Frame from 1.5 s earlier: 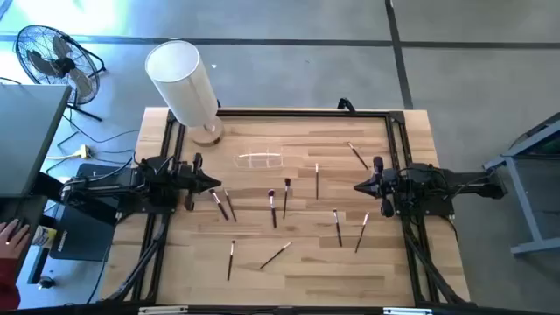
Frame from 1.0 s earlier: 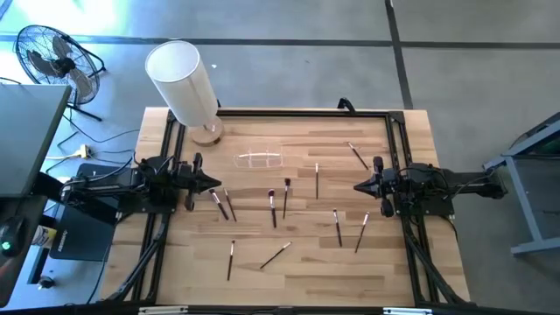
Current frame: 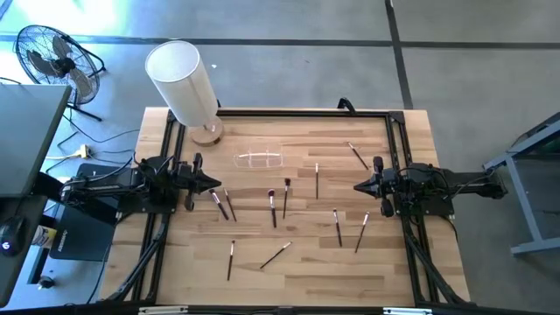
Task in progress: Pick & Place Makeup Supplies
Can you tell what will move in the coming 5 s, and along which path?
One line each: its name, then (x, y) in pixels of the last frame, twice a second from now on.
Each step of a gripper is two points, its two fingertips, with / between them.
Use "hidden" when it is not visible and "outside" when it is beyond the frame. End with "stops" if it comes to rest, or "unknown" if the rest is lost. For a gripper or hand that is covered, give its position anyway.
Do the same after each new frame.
large purple-bristled makeup brush: (273, 208) (273, 208) (273, 208) (273, 208) (273, 208) (273, 208) (273, 208) (273, 208) (273, 209) (275, 211) (277, 198)
robot's left gripper: (221, 185)/(221, 185) (221, 185)/(221, 185) (221, 185)/(221, 185) (229, 174)/(229, 174) (262, 175)/(262, 175) (276, 185)/(276, 185) (273, 194)/(273, 194) (271, 190)/(277, 190) (271, 194)/(277, 193) (272, 193)/(273, 193) (282, 173)/(283, 173)

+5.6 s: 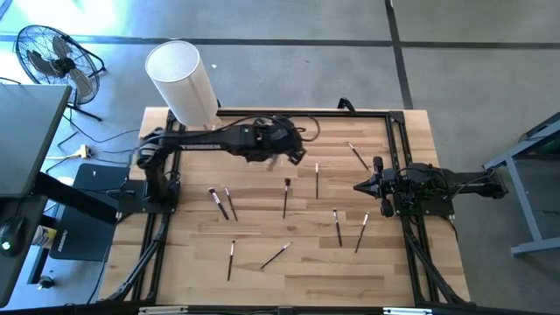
large purple-bristled makeup brush: (277, 154) (268, 139) (262, 139) (259, 143) (257, 148) stops
robot's left gripper: (287, 134)/(287, 134) (272, 121)/(272, 121) (265, 122)/(265, 122) (262, 126)/(262, 126) (260, 131)/(262, 133) (275, 129)/(277, 130) (277, 185)/(277, 185) (276, 239)/(276, 239) (264, 227)/(264, 227) (250, 203)/(250, 203) (252, 200)/(252, 200)
robot's right gripper: (354, 189)/(354, 189) (354, 189)/(354, 189) (354, 190)/(354, 190) (354, 190)/(354, 190) (354, 190)/(354, 190) (354, 190)/(354, 190) (353, 187)/(353, 187) (353, 184)/(353, 184) (355, 170)/(355, 170) (345, 140)/(346, 140) (346, 142)/(350, 140)

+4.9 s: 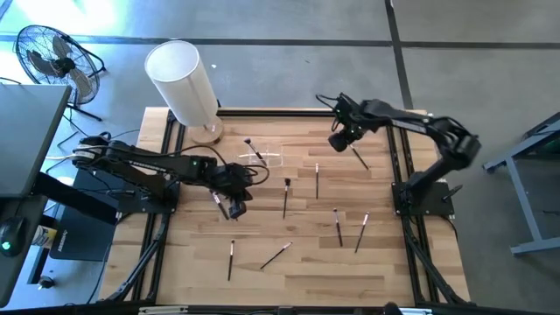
thin fine-tipped makeup brush: (358, 156) (358, 156) (358, 156) (357, 157) (357, 157) (339, 156) (298, 148) (276, 142) (277, 151) stops
robot's left gripper: (252, 199)/(252, 199) (252, 200)/(252, 200) (252, 200)/(252, 200) (252, 200)/(252, 200) (251, 201)/(251, 201) (251, 201)/(251, 201) (252, 201)/(252, 201) (253, 201)/(253, 201) (255, 198)/(255, 198) (258, 187)/(261, 193) (255, 187)/(259, 192)
robot's right gripper: (345, 140)/(347, 138) (347, 142)/(351, 139) (345, 143)/(349, 140) (348, 148)/(348, 147) (352, 144)/(352, 144) (340, 140)/(340, 140) (297, 131)/(297, 131) (276, 128)/(276, 128) (275, 143)/(275, 142) (284, 137)/(287, 130) (296, 158)/(298, 154)

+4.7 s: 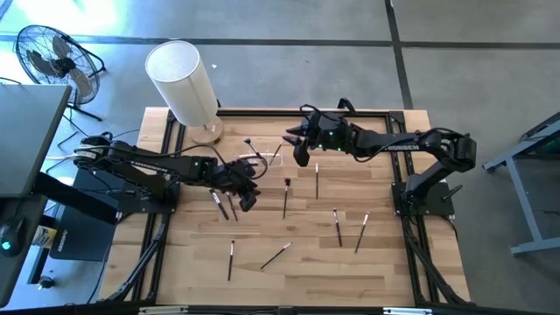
thick black-handled makeup brush: (219, 204) (219, 204) (219, 204) (219, 203) (220, 199) (228, 184) (235, 172) hidden hidden hidden hidden
robot's left gripper: (258, 187)/(261, 193) (231, 188)/(238, 191) (208, 193)/(216, 191) (205, 192)/(211, 189) (208, 193)/(210, 191) (223, 180)/(223, 180) (232, 135)/(232, 135) (243, 126)/(243, 126) (240, 125)/(240, 125) (241, 123)/(241, 123) (245, 133)/(249, 135)
robot's right gripper: (284, 139)/(286, 134) (311, 169)/(313, 168) (312, 193)/(312, 193) (313, 205)/(313, 204) (313, 205)/(313, 205) (317, 205)/(317, 205) (325, 198)/(325, 198) (325, 197)/(325, 197) (324, 190)/(324, 190) stops

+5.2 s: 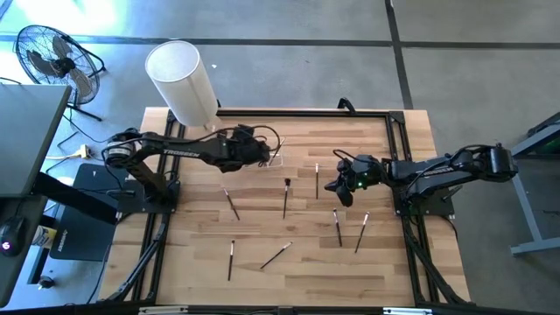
slim dark-tipped makeup brush: (338, 227) (338, 227) (338, 227) (338, 227) (338, 227) (338, 228) (337, 228) (333, 199) (302, 150) (280, 142) (275, 148)
robot's left gripper: (247, 134)/(253, 136) (280, 161)/(284, 165) (261, 203)/(261, 203) (236, 201)/(236, 201) (234, 203)/(234, 203) (233, 203)/(233, 203) (233, 205)/(233, 205) (233, 204)/(233, 204) (235, 192)/(235, 192) (235, 185)/(235, 185) (235, 185)/(235, 185)
robot's right gripper: (324, 189)/(324, 189) (324, 188)/(324, 188) (324, 193)/(324, 193) (327, 189)/(327, 189) (336, 210)/(340, 208) (332, 211)/(336, 209) (330, 211)/(331, 211) (338, 188)/(338, 188) (306, 132)/(306, 132) (269, 121)/(269, 121) (271, 134)/(272, 132)

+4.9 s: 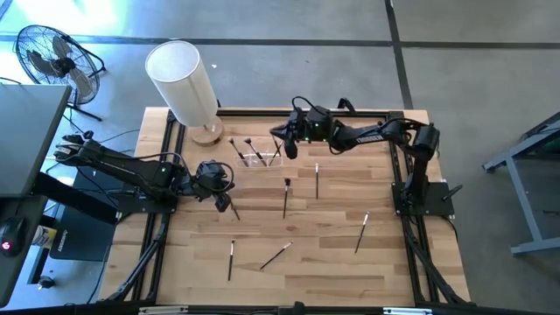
slim round-tipped makeup brush: (231, 260) (231, 260) (231, 260) (231, 260) (231, 260) (231, 260) (232, 260) (236, 254) (259, 225) (281, 158) (270, 136)
robot's left gripper: (235, 185)/(235, 185) (235, 184)/(235, 184) (233, 180)/(237, 187) (234, 186)/(240, 190) (230, 225)/(239, 226) (230, 242)/(239, 245) (230, 241)/(239, 244) (238, 235)/(239, 235) (263, 202)/(263, 202) (290, 136)/(290, 136) (270, 118)/(270, 118)
robot's right gripper: (270, 132)/(271, 131) (275, 130)/(277, 125) (324, 163)/(325, 162) (348, 186)/(351, 185) (350, 196)/(352, 194) (348, 192)/(350, 189) (346, 191)/(348, 188) (346, 192)/(348, 189) (346, 192)/(347, 190) (343, 189)/(344, 187) (340, 182)/(341, 181)

